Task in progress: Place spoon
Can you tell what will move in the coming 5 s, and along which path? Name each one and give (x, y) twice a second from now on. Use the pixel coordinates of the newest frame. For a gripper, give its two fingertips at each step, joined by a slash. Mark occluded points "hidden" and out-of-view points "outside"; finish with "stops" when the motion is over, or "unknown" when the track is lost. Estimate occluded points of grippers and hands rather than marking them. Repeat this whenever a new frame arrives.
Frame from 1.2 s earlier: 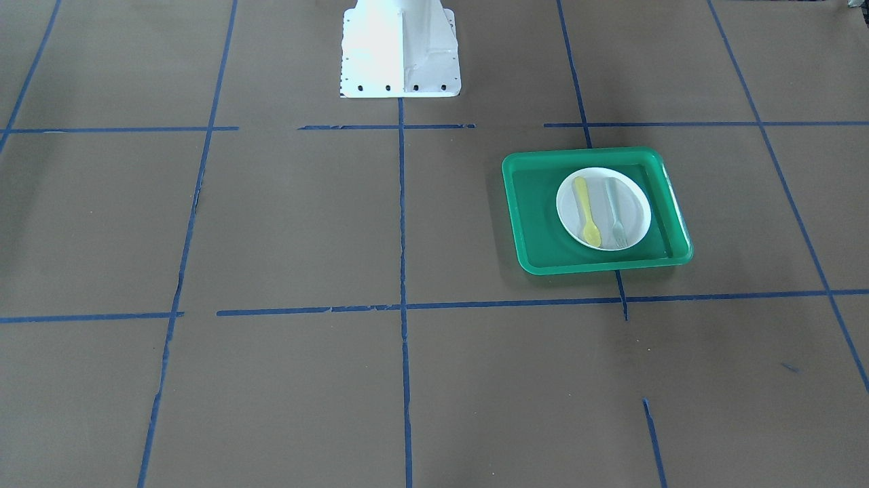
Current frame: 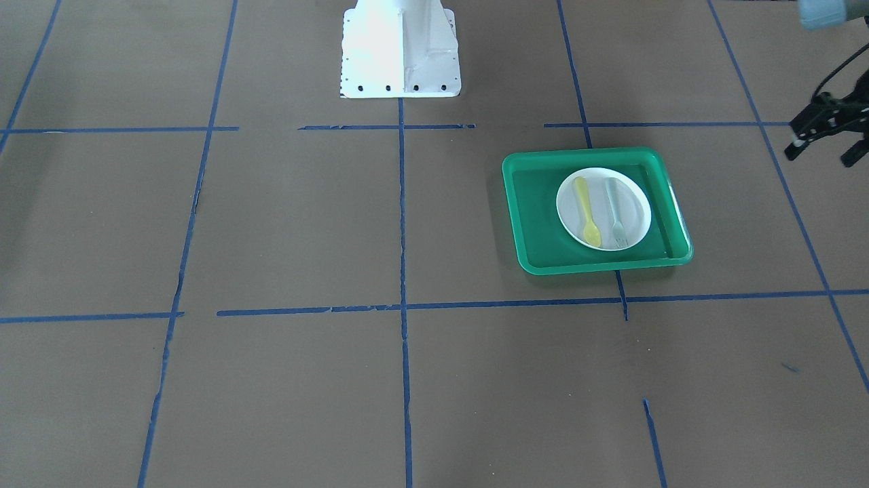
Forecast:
yellow plastic spoon: (587, 213) (587, 213) (587, 213) (587, 213) (587, 213) (587, 213) (587, 213) (570, 215) (552, 217) (543, 218) (542, 217)
robot's left gripper: (843, 163)/(791, 157) (686, 204)/(640, 203) (624, 221)/(589, 221) (605, 218)/(577, 218) (596, 216)/(575, 216) (595, 215)/(577, 216) (587, 213)/(580, 213) (575, 206)/(568, 207) (547, 214)/(540, 214) (566, 210)/(533, 213) (708, 221)/(655, 222)

